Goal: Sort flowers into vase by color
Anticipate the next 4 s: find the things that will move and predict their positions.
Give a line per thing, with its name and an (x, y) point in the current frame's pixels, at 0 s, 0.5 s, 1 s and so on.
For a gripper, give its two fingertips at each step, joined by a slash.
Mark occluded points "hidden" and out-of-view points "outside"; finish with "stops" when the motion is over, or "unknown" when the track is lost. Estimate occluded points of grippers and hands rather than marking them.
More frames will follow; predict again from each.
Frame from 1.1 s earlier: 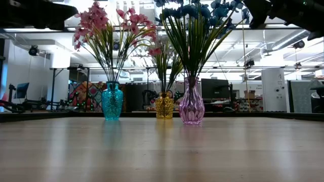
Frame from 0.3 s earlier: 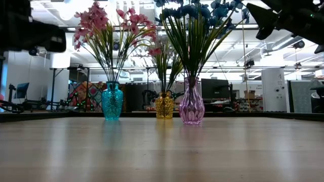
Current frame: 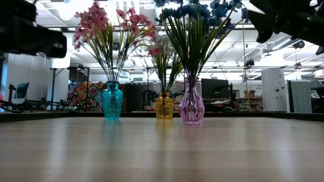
robot's left gripper: (58, 34)/(58, 34) (63, 38)/(63, 38) (63, 39)/(63, 39) (63, 39)/(63, 39) (64, 40)/(64, 40) (64, 43)/(64, 43) stops
robot's right gripper: (246, 5)/(241, 14) (239, 50)/(235, 58) (247, 75)/(243, 81) (261, 49)/(250, 54) (269, 46)/(258, 48) stops

